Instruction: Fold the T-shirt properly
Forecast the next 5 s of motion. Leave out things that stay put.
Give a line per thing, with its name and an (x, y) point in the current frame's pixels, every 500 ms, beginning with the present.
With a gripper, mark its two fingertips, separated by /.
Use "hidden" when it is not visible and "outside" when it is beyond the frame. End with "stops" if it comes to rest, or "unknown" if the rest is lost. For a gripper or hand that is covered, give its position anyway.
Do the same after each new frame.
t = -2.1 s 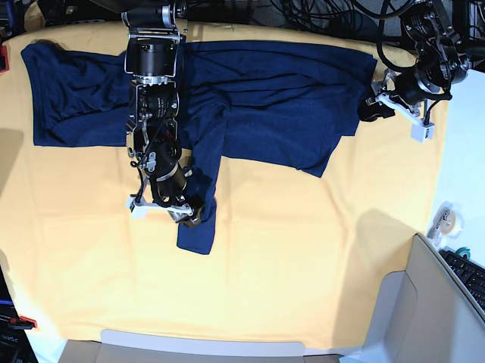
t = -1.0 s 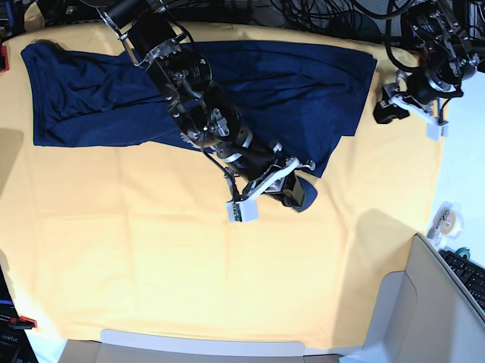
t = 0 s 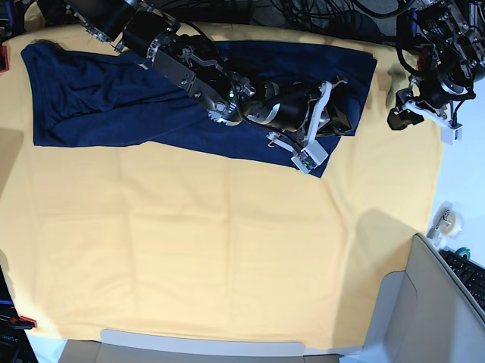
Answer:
robot's left gripper: (400, 118)/(388, 122) (400, 118)/(388, 122) (404, 109)/(392, 116) (390, 117)/(383, 125) (377, 120)/(366, 125) (366, 123)/(352, 122) (366, 112)/(351, 111) (365, 108)/(348, 108) (361, 108)/(346, 109) (339, 108)/(322, 107) (335, 104)/(323, 102)
robot's right gripper: (343, 117)/(343, 117) (351, 114)/(334, 127) (292, 200)/(271, 200) (245, 217)/(225, 210) (219, 221)/(201, 212) (201, 228)/(184, 219) (201, 227)/(183, 218) (193, 224)/(176, 214) (181, 224)/(165, 213) (180, 224)/(163, 213) (170, 227)/(154, 215)

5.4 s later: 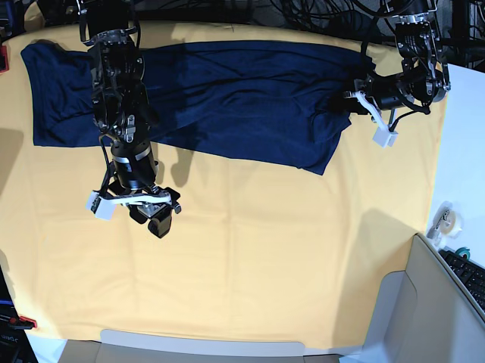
navy blue T-shirt: (196, 99) (195, 99) (184, 100) (167, 98) (150, 97) (145, 97) (143, 97) stops
robot's left gripper: (330, 99)/(328, 99) (328, 103)/(327, 102) (308, 111)/(306, 111) (244, 121)/(242, 120) (191, 111)/(189, 110) (172, 99)/(171, 98) (161, 97)/(159, 95) (155, 99)/(154, 98) (150, 93)/(148, 92) (157, 97)/(143, 88) (164, 130)/(150, 120)
robot's right gripper: (170, 226)/(154, 215) (132, 229)/(119, 215) (91, 213)/(81, 198) (68, 201)/(60, 184) stops

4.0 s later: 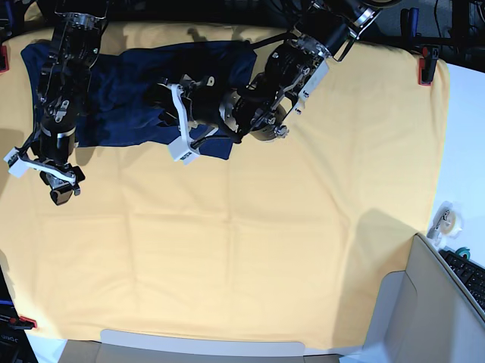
robot's left gripper: (150, 93)/(148, 92) (157, 97)/(143, 88) (164, 130)/(150, 120) (191, 104)/(191, 104) (219, 123)/(219, 123) (204, 92)/(204, 92) (221, 121)/(220, 121) (216, 91)/(215, 91) (191, 69)/(191, 69) (178, 49)/(178, 49) (190, 88)/(189, 88)

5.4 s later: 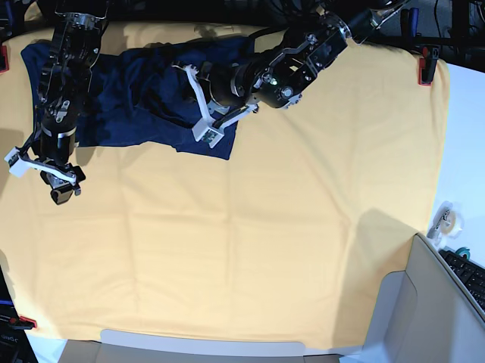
robot's left gripper: (185, 90)/(185, 90) (164, 70)/(164, 70) (197, 122)/(194, 121) (214, 130)/(209, 128) (225, 136)/(220, 134) (231, 133)/(226, 132) (236, 136)/(231, 134) (236, 137)/(231, 136) (238, 136)/(233, 134) (237, 131)/(232, 129) (237, 129)/(232, 128)
robot's right gripper: (70, 198)/(61, 182) (70, 198)/(61, 182) (69, 200)/(60, 184) (105, 210)/(89, 207) (49, 182)/(40, 175) (55, 173)/(45, 169) (61, 164)/(50, 163) (60, 133)/(48, 132) (22, 93)/(15, 86) (24, 83)/(17, 76) (29, 92)/(19, 86)

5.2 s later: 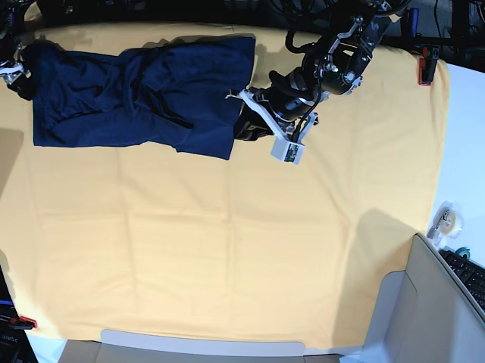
navy blue T-shirt: (142, 95) (142, 95) (148, 97) (151, 97) (163, 98) (175, 100) (187, 100) (196, 100) (199, 99) (203, 99) (203, 98)
robot's left gripper: (238, 131)/(233, 129) (238, 131)/(233, 129) (238, 131)/(233, 129) (238, 131)/(233, 129) (251, 136)/(246, 135) (256, 137)/(251, 136) (271, 149)/(266, 149) (287, 160)/(282, 159) (293, 163)/(288, 163) stops
robot's right gripper: (33, 94)/(24, 88) (50, 99)/(40, 92) (71, 102)/(59, 97) (79, 101)/(71, 99) (87, 122)/(85, 122) (138, 129)/(137, 130) (179, 133)/(177, 134) (216, 126)/(214, 127) (223, 108)/(221, 109) (243, 89)/(241, 91) (245, 91)/(228, 104)

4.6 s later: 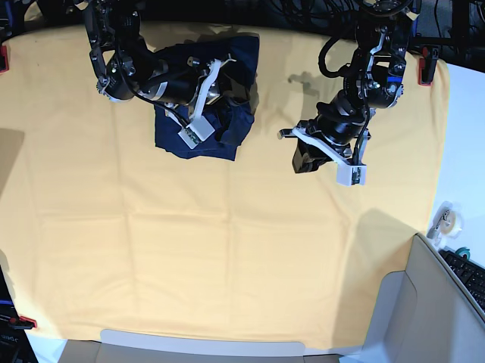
robot's left gripper: (296, 164)/(291, 164) (296, 163)/(291, 163) (296, 163)/(291, 163) (295, 160)/(291, 160) (295, 160)/(291, 160) (295, 160)/(291, 160) (296, 160)/(291, 160) (296, 160)/(291, 160) (299, 160)/(294, 160) (301, 162)/(296, 162) (307, 163)/(302, 163)
robot's right gripper: (243, 89)/(241, 91) (246, 98)/(229, 111) (198, 164)/(191, 167) (158, 129)/(157, 129) (151, 114)/(150, 114) (196, 110)/(195, 110) (151, 145)/(150, 145) (170, 110)/(170, 111) (205, 78)/(205, 79) (228, 71)/(228, 72) (190, 120)/(190, 120)

